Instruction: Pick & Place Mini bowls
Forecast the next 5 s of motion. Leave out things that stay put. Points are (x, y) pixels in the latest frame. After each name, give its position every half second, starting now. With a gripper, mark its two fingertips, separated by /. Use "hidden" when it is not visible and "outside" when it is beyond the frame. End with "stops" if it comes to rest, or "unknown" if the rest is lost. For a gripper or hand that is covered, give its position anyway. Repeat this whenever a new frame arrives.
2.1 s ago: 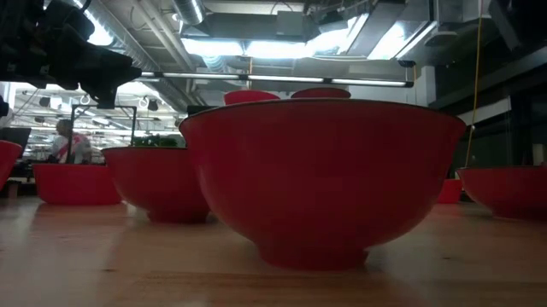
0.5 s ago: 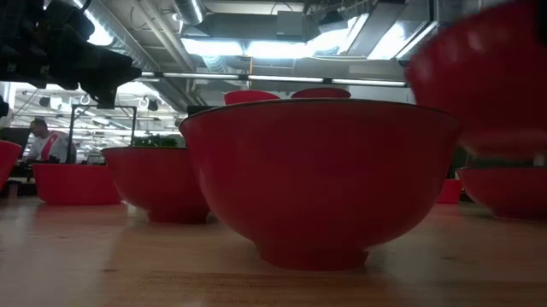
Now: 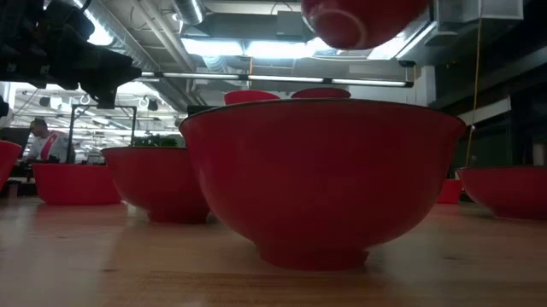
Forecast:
small red footed bowl: (364, 5) (302, 25) (290, 16) (294, 25) (313, 54) (319, 70) (320, 78) (320, 87) stops
robot's right gripper: outside (290, 20)/(290, 21) outside (294, 28)/(294, 28) (311, 52)/(311, 52) (319, 74)/(319, 74) (319, 86)/(319, 86) stops

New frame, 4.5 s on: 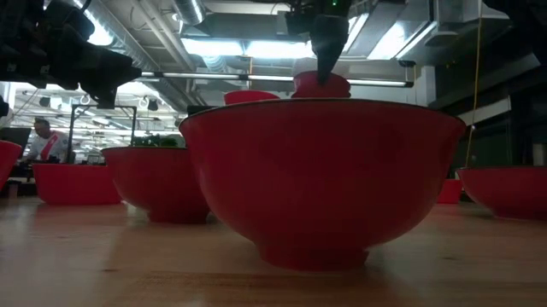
robot's right gripper: (318, 89)/(318, 89) (318, 89)/(318, 89) (319, 88)/(319, 88) (306, 46)/(308, 51) (310, 26)/(311, 34) outside/(301, 1) outside outside outside (241, 24)/(219, 24) (242, 112)/(215, 110)

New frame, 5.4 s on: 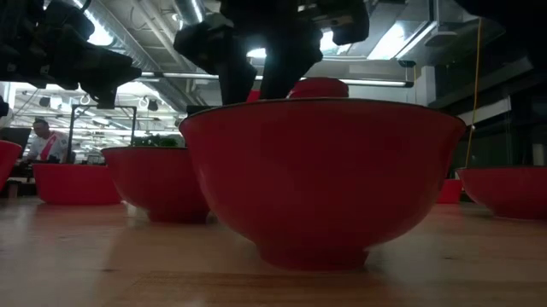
small red footed bowl: (174, 182) (162, 182) (150, 182) (163, 176) (177, 170) (187, 145) (194, 107) (205, 67) (231, 19) (254, 0) (283, 11)
robot's right gripper: (254, 134)/(225, 134) (229, 164)/(203, 157) (213, 192)/(189, 183) (184, 186)/(176, 182) (186, 179)/(185, 179) (204, 126)/(203, 126) (216, 116)/(215, 117) (220, 45)/(219, 46) outside outside outside

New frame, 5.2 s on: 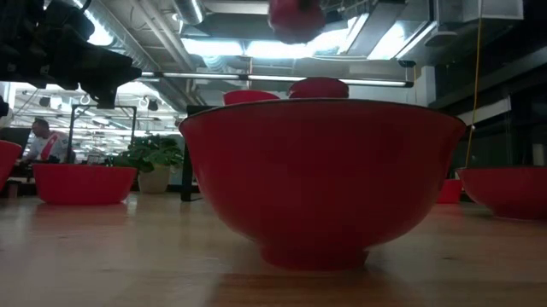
small red footed bowl: (296, 19) (311, 36) (319, 49) (319, 58) (324, 70) (324, 77) (322, 81) (320, 86) stops
robot's right gripper: (298, 15)/(298, 15) (318, 42)/(318, 42) (317, 44)/(317, 44) (315, 57)/(315, 57) (317, 60)/(317, 60) (317, 84)/(317, 85) (312, 83)/(312, 84) (315, 77)/(314, 79) (299, 36)/(298, 43) outside outside

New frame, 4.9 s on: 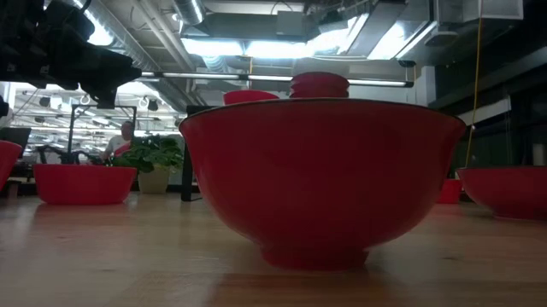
small red footed bowl: (321, 177) (321, 177) (321, 177) (321, 177) (321, 177) (300, 152) (308, 116) (305, 45) (282, 3) hidden hidden
robot's right gripper: outside outside (377, 79)/(318, 108) (342, 149)/(299, 149) (342, 215)/(304, 197) (297, 187)/(296, 187) (296, 99)/(295, 101) outside outside outside outside

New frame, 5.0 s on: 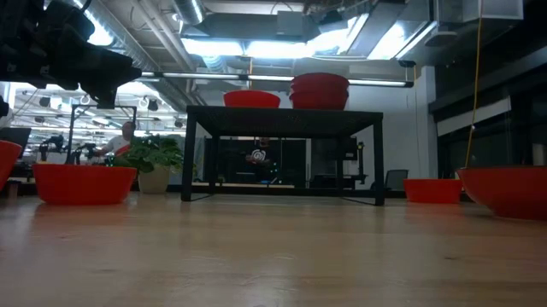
small red footed bowl: hidden hidden hidden hidden (285, 3) (299, 21) (311, 36) (313, 42) (316, 50) (320, 61) (323, 66)
robot's right gripper: outside outside outside outside outside (294, 15)/(294, 15) (303, 29)/(303, 29) (305, 35)/(305, 35) (309, 42)/(309, 43) (309, 55)/(309, 56) (310, 63)/(310, 63)

